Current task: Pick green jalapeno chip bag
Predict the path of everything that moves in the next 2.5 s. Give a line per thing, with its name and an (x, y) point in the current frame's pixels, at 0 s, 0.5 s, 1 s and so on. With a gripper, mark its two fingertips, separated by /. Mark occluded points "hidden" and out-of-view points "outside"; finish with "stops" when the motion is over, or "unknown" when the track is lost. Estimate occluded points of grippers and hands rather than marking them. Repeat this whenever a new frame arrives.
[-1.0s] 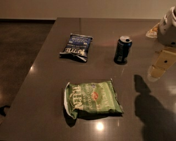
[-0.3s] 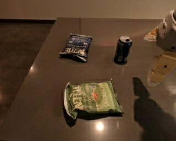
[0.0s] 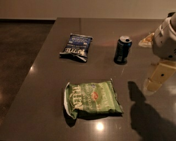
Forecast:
green jalapeno chip bag: (92, 99) (92, 99) (92, 99) (91, 100) (89, 104) (87, 100)
robot gripper: (147, 93)/(140, 44) (133, 109)/(122, 60) (121, 120)/(109, 72) (114, 121)/(102, 79) (105, 113)/(98, 90) (102, 102)/(99, 87)

